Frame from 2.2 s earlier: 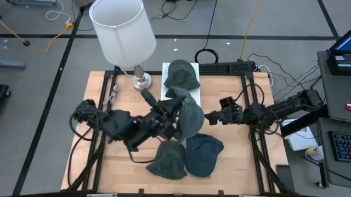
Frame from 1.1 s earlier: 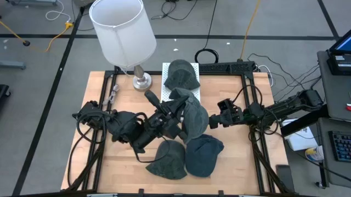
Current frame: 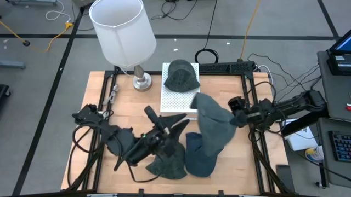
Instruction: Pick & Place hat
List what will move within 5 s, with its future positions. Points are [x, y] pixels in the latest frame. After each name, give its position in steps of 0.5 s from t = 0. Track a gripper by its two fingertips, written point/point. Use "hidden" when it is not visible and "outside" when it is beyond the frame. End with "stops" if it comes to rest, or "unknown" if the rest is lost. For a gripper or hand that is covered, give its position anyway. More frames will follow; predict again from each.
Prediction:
gray-blue baseball cap: [214, 124] [243, 137] [232, 156] [220, 169] [207, 167] [200, 164] [193, 159] [185, 152] [176, 145] [175, 133] [178, 118]
robot's left gripper: [186, 113]/[189, 119] [195, 118]/[198, 126] [202, 117]/[204, 125] [190, 124]/[190, 133] [185, 137]/[185, 146] [184, 125]/[186, 134] [187, 127]/[188, 136] [186, 129]/[187, 130] [172, 117]/[173, 118] [164, 102]/[164, 102] [162, 92]/[162, 93]
robot's right gripper: [231, 123]/[231, 123] [252, 130]/[252, 130] [254, 144]/[254, 144] [229, 157]/[229, 157] [219, 153]/[219, 153] [212, 147]/[212, 147] [212, 146]/[211, 146] [201, 139]/[199, 140] [226, 136]/[211, 141] [230, 123]/[216, 126] [230, 103]/[218, 98]

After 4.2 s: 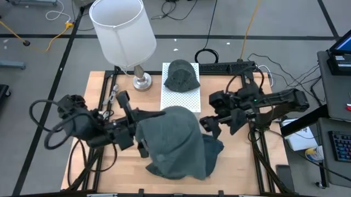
gray-blue baseball cap: [173, 142] [176, 127] [179, 113] [182, 103] [185, 97] [189, 91] [190, 88] [190, 86] [201, 87] [217, 86] [204, 78]
robot's left gripper: [166, 112]/[167, 113] [164, 96]/[164, 96] [160, 90]/[160, 90] [158, 88]/[158, 88] [160, 82]/[160, 82] [172, 80]/[172, 81] [174, 76]/[174, 77] [174, 78]/[175, 78] [174, 84]/[175, 86] [174, 106]/[176, 111] [168, 112]/[171, 117]
robot's right gripper: [229, 133]/[214, 137] [230, 111]/[216, 109] [219, 104]/[213, 95] [219, 93]/[218, 81] [205, 100]/[205, 87] [203, 99]/[204, 85] [202, 97]/[205, 85] [194, 97]/[197, 88] [209, 83]/[209, 83] [220, 77]/[220, 77] [213, 63]/[213, 63]

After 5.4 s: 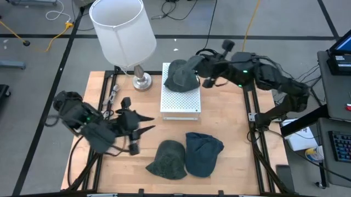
gray-blue baseball cap: [191, 69] [187, 66] [183, 64] [181, 65] [180, 68] [179, 70] [180, 71] stops
robot's left gripper: [155, 119]/[156, 125] [152, 116]/[152, 123] [149, 116]/[150, 123] [146, 119]/[146, 125] [145, 123]/[145, 129] [145, 122]/[145, 129] [145, 122]/[145, 129] [145, 122]/[145, 129] [145, 122]/[145, 129] [146, 122]/[145, 129] [142, 128]/[143, 136]
robot's right gripper: [200, 55]/[200, 55] [191, 41]/[191, 41] [187, 43]/[187, 43] [185, 54]/[185, 54] [183, 66]/[183, 66] [184, 78]/[184, 78] [181, 83]/[181, 82] [178, 88]/[180, 83] [178, 89]/[182, 81] [184, 94]/[189, 85] [194, 102]/[199, 92]

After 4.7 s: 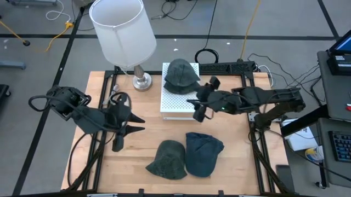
dark green corduroy cap: [168, 161] [168, 161] [168, 161] [168, 161] [168, 161] [168, 161] [168, 161] [168, 161] [167, 164] [165, 169] [165, 169]
robot's left gripper: [145, 122]/[145, 129] [145, 133]/[145, 143] [154, 136]/[154, 146] [166, 139]/[165, 148] [173, 138]/[170, 146] [174, 133]/[172, 139] [172, 135]/[170, 141] [171, 136]/[169, 142] [167, 144]/[165, 149] [165, 148]/[165, 151] [166, 149]/[166, 149]
robot's right gripper: [188, 99]/[193, 89] [199, 102]/[203, 92] [207, 110]/[210, 99] [215, 114]/[217, 103] [228, 109]/[229, 98] [233, 105]/[234, 94] stops

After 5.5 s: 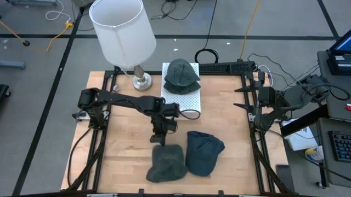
dark green corduroy cap: [167, 163] [167, 165] [176, 159] [190, 150] [202, 143] [208, 140] [209, 139] [210, 137] [211, 135] [229, 129] [233, 120]
robot's left gripper: [163, 146]/[163, 146] [158, 142]/[158, 142] [158, 135]/[158, 135] [168, 123]/[168, 123] [178, 120]/[178, 120] [183, 117]/[183, 117] [183, 119]/[183, 119] [183, 121]/[183, 121] [183, 122]/[183, 122] [183, 122]/[183, 122] [181, 118]/[182, 120]
robot's right gripper: [233, 103]/[234, 92] [228, 111]/[227, 99] [211, 120]/[211, 108] [221, 147]/[218, 133] [227, 154]/[226, 140] [239, 166]/[234, 154] [229, 160]/[226, 149] [227, 157]/[227, 156] [233, 133]/[233, 133] [243, 112]/[243, 112] [248, 103]/[248, 103]

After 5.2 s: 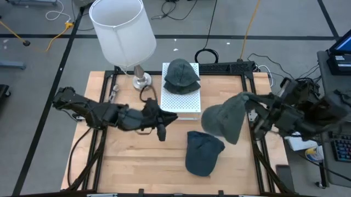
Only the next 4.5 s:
dark green corduroy cap: [228, 117] [213, 81] [199, 56] [188, 49] [182, 57] [179, 66] [179, 72] [179, 74] stops
robot's left gripper: [177, 115]/[178, 117] [168, 115]/[169, 118] [162, 115]/[163, 117] [150, 108]/[151, 111] [149, 110]/[150, 113] stops
robot's right gripper: [244, 95]/[244, 95] [222, 64]/[222, 64] [201, 34]/[201, 34] [189, 31]/[189, 31] [187, 41]/[187, 41] [183, 55]/[183, 55] [183, 68]/[183, 68] [181, 82]/[181, 81] [180, 84]/[181, 82] [179, 90]/[181, 84]

